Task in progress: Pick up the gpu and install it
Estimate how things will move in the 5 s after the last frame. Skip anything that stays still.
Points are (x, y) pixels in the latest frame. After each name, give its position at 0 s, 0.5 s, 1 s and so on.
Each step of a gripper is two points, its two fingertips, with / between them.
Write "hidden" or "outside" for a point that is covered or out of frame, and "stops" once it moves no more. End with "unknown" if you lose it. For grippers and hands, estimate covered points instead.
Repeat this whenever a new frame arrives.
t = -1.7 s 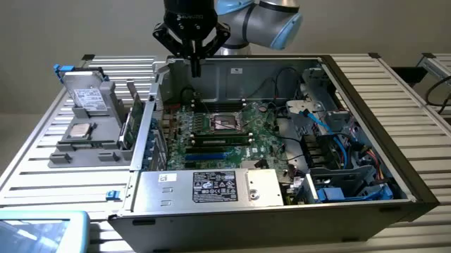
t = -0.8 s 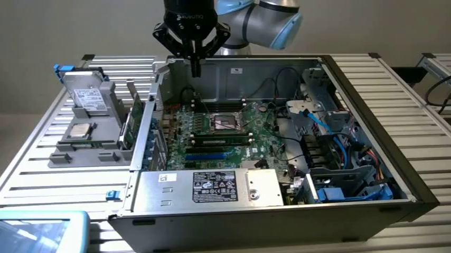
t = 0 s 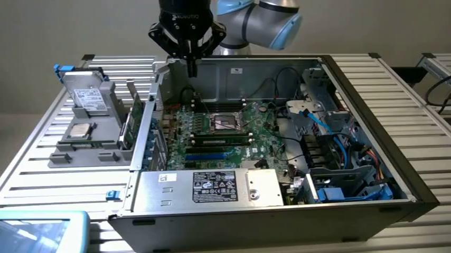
gripper: (193, 73)/(192, 73) (181, 74)/(180, 74) (169, 74)/(168, 74) (158, 75)/(157, 75) (146, 76)/(145, 76) (135, 75)/(134, 75) (124, 75)/(123, 75) (115, 74)/(114, 74) (108, 74)/(108, 74) stops

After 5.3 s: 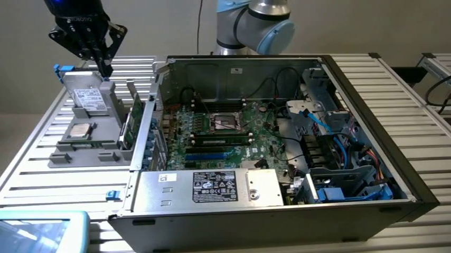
gripper: (108, 74)/(107, 74) (112, 74)/(104, 74) (116, 75)/(99, 75) (115, 79)/(99, 79) (117, 82)/(100, 82) (118, 85)/(102, 86) (120, 89)/(104, 89) (121, 92)/(105, 92) (122, 95)/(106, 96) (123, 99)/(108, 99) (124, 101)/(109, 101)

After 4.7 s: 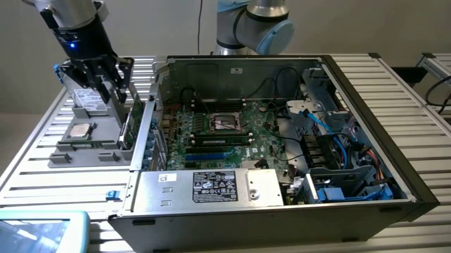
gripper: (124, 100)/(108, 100) (125, 102)/(110, 103) (126, 105)/(111, 106) (127, 107)/(112, 108) (128, 109)/(113, 110) (129, 112)/(114, 113) (130, 115)/(116, 116) (132, 117)/(118, 118) (134, 119)/(120, 120) (135, 121)/(121, 122) (137, 124)/(123, 125)

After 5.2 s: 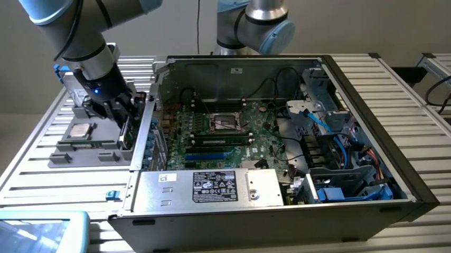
graphics card: (132, 122) (132, 122) (132, 122) (132, 122) (131, 121) (129, 117) (126, 112) (123, 105) (120, 98) (119, 91) (120, 83)
gripper: (137, 125)/(123, 126) (138, 126)/(124, 127) (138, 126)/(124, 127) (135, 126)/(127, 127) (135, 126)/(127, 126) (132, 120)/(125, 121) (130, 113)/(122, 114) (127, 106)/(119, 107) (124, 98)/(115, 99) (121, 91)/(112, 91) (120, 82)/(111, 83)

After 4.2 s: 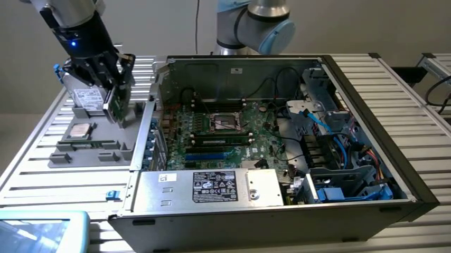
graphics card: (118, 96) (119, 88) (121, 80) (122, 72) (123, 64) (132, 59) (142, 59) (151, 59) (159, 60) (168, 63) (178, 65)
gripper: (123, 95)/(114, 96) (120, 87)/(111, 88) (120, 79)/(111, 79) (123, 70)/(114, 71) (128, 61)/(119, 61) (138, 56)/(128, 56) (148, 56)/(138, 56) (156, 56)/(146, 56) (165, 57)/(154, 57) (175, 57)/(165, 58) (187, 58)/(177, 58)

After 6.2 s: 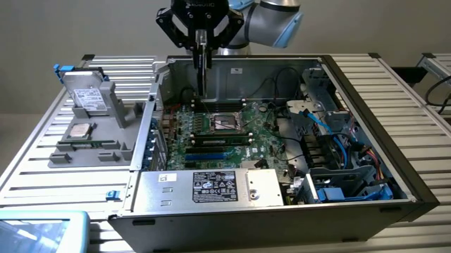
graphics card: (202, 70) (209, 73) (217, 76) (225, 79) (233, 83) (241, 86) (249, 88) stops
gripper: (208, 64)/(198, 64) (214, 69)/(204, 69) (222, 72)/(212, 72) (230, 75)/(220, 75) (235, 79)/(226, 79) (246, 82)/(236, 82) (253, 84)/(244, 84) stops

